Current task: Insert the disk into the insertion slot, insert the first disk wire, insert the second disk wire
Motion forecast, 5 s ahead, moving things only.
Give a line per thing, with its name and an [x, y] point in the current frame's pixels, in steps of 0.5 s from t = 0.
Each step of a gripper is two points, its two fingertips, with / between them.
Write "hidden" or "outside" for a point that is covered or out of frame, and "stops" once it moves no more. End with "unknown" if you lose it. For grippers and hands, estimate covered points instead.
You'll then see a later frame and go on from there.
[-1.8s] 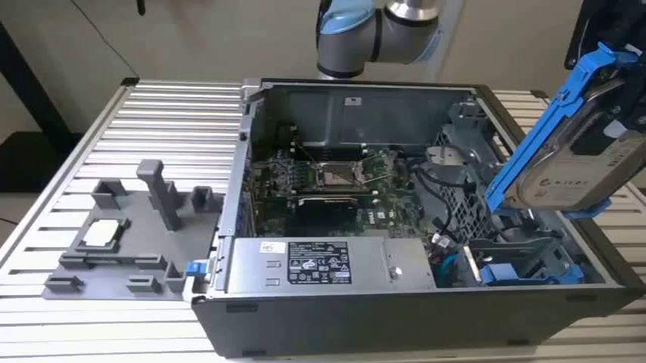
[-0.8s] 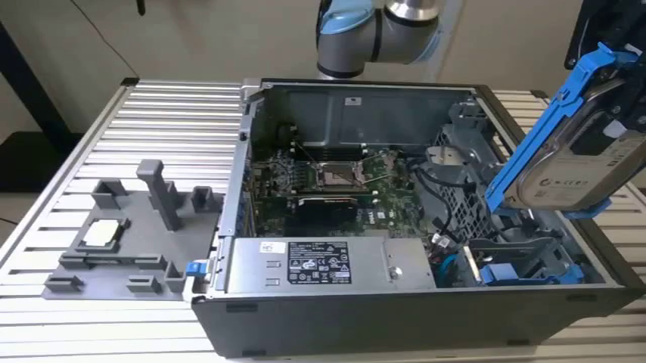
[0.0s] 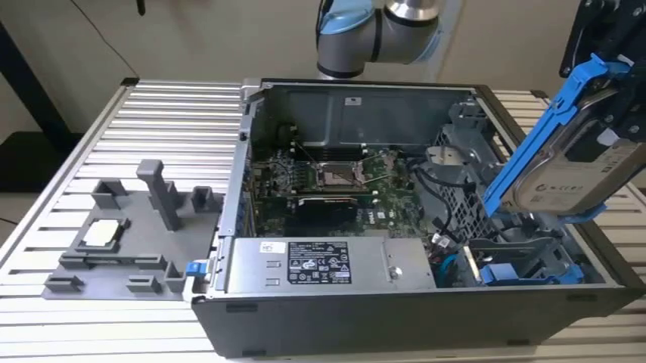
hard disk in blue caddy: [581, 148] [579, 153] [576, 158] [574, 163] [572, 168] [569, 173] [566, 178] [564, 183] [562, 187] [562, 190] [560, 193]
gripper: [560, 141]/[576, 159] [553, 152]/[569, 170] [551, 155]/[566, 173] [551, 156]/[566, 174] [547, 160]/[562, 178] [544, 165]/[559, 183] [541, 169]/[555, 187] [538, 173]/[552, 191] [537, 177]/[551, 195] [537, 181]/[551, 199] [537, 186]/[551, 204]

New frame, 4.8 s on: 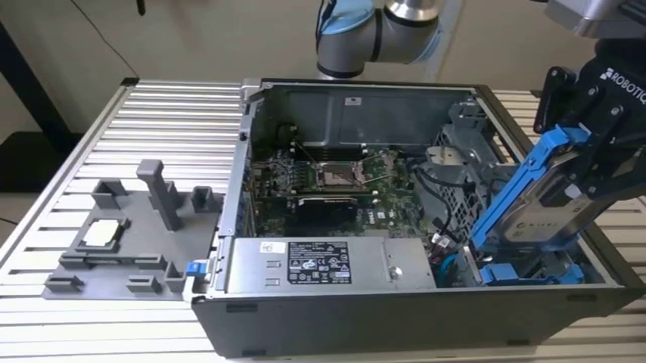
hard disk in blue caddy: [561, 192] [559, 196] [557, 200] [554, 204] [551, 208] [548, 213] [545, 218] [541, 223] [539, 226] stops
gripper: [537, 184]/[551, 202] [537, 189]/[551, 207] [536, 194]/[549, 212] [534, 198]/[548, 216] [532, 202]/[546, 220] [529, 208]/[542, 226] [525, 213]/[538, 231] [521, 218]/[533, 236] [517, 223]/[529, 241] stops

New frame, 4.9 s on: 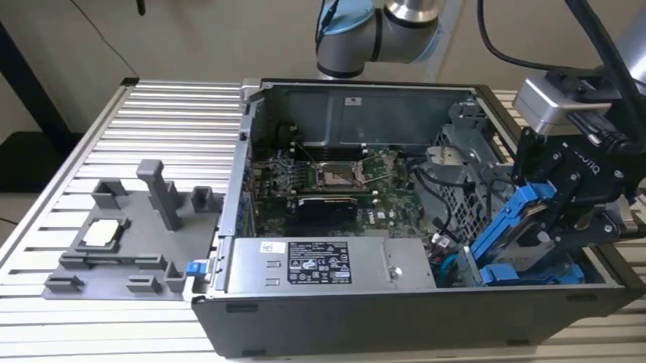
hard disk in blue caddy: [538, 227] [525, 243] [512, 260] [507, 266] stops
gripper: [517, 224]/[528, 242] [515, 221]/[531, 244] [514, 218]/[533, 246] [522, 207]/[543, 236] [527, 202]/[548, 231] [533, 195]/[553, 223] [533, 186]/[552, 214] [536, 184]/[556, 212] [542, 183]/[562, 212] [544, 183]/[565, 211] [545, 178]/[565, 205]

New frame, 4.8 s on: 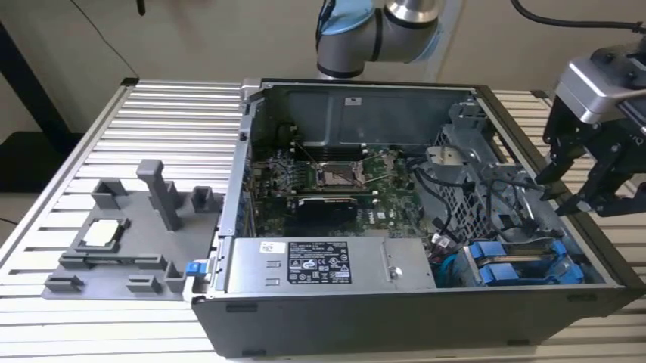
gripper: [545, 180]/[565, 208] [545, 177]/[564, 204] [543, 177]/[561, 204] [544, 177]/[563, 205] [544, 177]/[562, 205] [544, 177]/[562, 205] [549, 186]/[555, 196] [550, 188]/[554, 195] [550, 188]/[554, 195] [552, 194]/[557, 201] [551, 199]/[556, 207]

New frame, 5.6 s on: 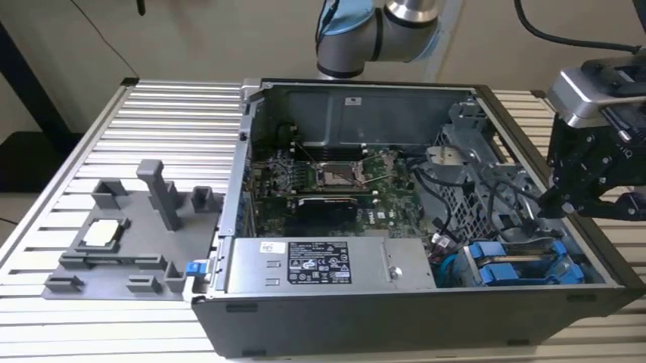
gripper: [548, 205]/[552, 212] [543, 208]/[547, 215] [538, 213]/[542, 220] [539, 219]/[543, 226] [539, 224]/[543, 231] [539, 226]/[543, 233] [538, 227]/[542, 234] [537, 230]/[541, 238] stops

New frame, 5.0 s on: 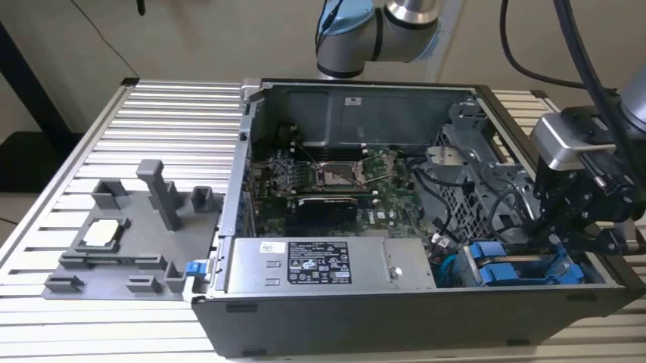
gripper: [537, 234]/[541, 241] [536, 235]/[540, 242] [534, 237]/[539, 244] [534, 237]/[538, 244] [533, 236]/[539, 246] [537, 229]/[545, 241] [548, 217]/[556, 230] [557, 206]/[566, 219] [556, 204]/[565, 217] [547, 192]/[555, 204] [537, 180]/[545, 191]

